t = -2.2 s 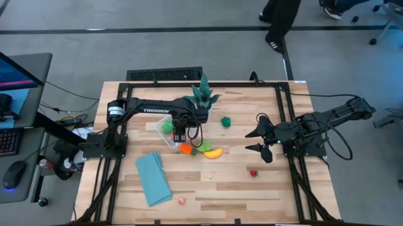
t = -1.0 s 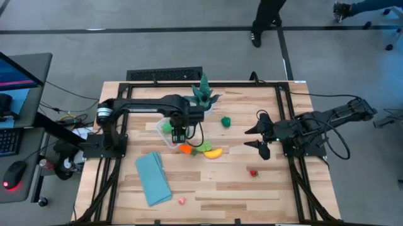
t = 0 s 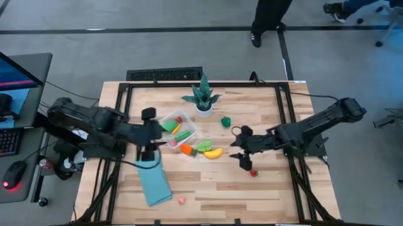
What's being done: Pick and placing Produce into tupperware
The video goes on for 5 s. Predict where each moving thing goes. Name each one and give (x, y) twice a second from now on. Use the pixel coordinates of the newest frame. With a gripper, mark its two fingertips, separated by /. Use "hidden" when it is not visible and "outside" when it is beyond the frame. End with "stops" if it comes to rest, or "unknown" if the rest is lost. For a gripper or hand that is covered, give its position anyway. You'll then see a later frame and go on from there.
yellow banana: (213, 154) (213, 154) (213, 154) (213, 154) (213, 154) (213, 154) (212, 153) (212, 155) (212, 159) (204, 158) (197, 155)
robot's left gripper: (167, 132)/(167, 142) (155, 136)/(155, 145) (152, 136)/(153, 144) (152, 135)/(153, 143) stops
robot's right gripper: (230, 156)/(231, 146) (220, 159)/(221, 150) (214, 159)/(215, 150) (212, 156)/(212, 147) (214, 158)/(214, 149) (216, 159)/(216, 150) (216, 157)/(216, 151) (216, 157)/(216, 152) (216, 163)/(216, 157) (210, 162)/(210, 157) (202, 160)/(201, 155)

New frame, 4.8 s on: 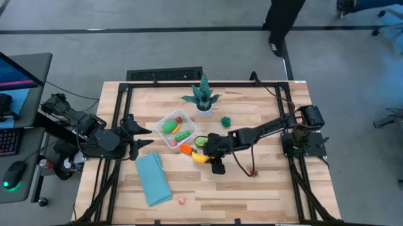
yellow banana: (200, 158) (192, 148) (187, 137) (183, 128) (180, 122) (179, 124) (177, 125) (177, 128) (177, 131) stops
robot's right gripper: (205, 162)/(205, 157) (197, 154)/(197, 148) (191, 141)/(191, 136) (186, 133)/(186, 127) (182, 129)/(183, 124) (178, 131)/(179, 126) (179, 131)/(181, 126) (179, 131)/(181, 126) (179, 132)/(181, 125) (194, 142)/(194, 134) (217, 151)/(217, 144)

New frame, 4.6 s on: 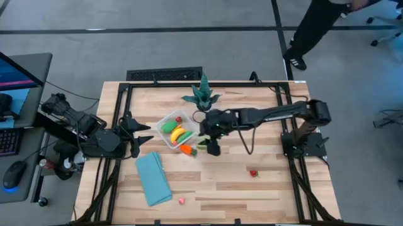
robot's left gripper: (152, 128)/(154, 136) (152, 130)/(154, 138) (161, 159)/(160, 168) (176, 181)/(176, 190) (179, 199)/(179, 207) (181, 195)/(180, 203) (182, 194)/(181, 203) (185, 196)/(183, 205) stops
robot's right gripper: (199, 144)/(199, 136) (221, 152)/(221, 145) (240, 157)/(241, 150) (255, 163)/(256, 156) (261, 160)/(261, 153) stops

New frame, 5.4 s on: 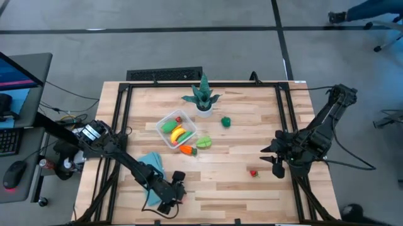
small pink fruit: (183, 199) (183, 198) (183, 197) (183, 195) (186, 193) (190, 191) hidden hidden (171, 135) (166, 132) (168, 130)
robot's left gripper: (186, 195)/(183, 203) (185, 194)/(182, 202) (187, 191)/(183, 199) (187, 190)/(185, 197) (187, 191)/(186, 195) (199, 187)/(199, 192) (200, 171)/(199, 176) (189, 146)/(189, 151) (171, 130)/(173, 134) (167, 130)/(169, 134) (168, 128)/(170, 133)
robot's right gripper: (260, 157)/(261, 152) (260, 157)/(261, 151) (260, 157)/(261, 151) (260, 156)/(261, 151) (260, 156)/(261, 151) (260, 157)/(261, 151) (259, 158)/(260, 152) (258, 158)/(259, 152) (254, 163)/(255, 157) (245, 158)/(247, 153) (233, 147)/(235, 143)

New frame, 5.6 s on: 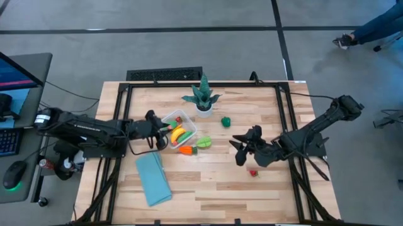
robot's right gripper: (229, 141)/(232, 137) (229, 138)/(232, 134) (228, 138)/(231, 134) (228, 137)/(231, 133) (232, 153)/(234, 149) (254, 170)/(256, 165) (253, 177)/(258, 169) stops

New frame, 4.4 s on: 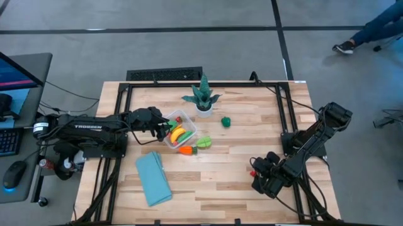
red strawberry: (254, 173) (254, 173) (254, 174) (253, 174) (253, 174) (254, 174) (254, 174) (254, 174) (251, 174) (242, 172) (230, 168)
robot's right gripper: (253, 176)/(258, 167) (253, 177)/(257, 169) (252, 176)/(255, 167) (253, 179)/(256, 169) (252, 176)/(254, 167) (253, 177)/(255, 168) (252, 177)/(254, 170) (253, 177)/(254, 171) (252, 176)/(254, 171) (241, 176)/(243, 171) (226, 168)/(228, 164)

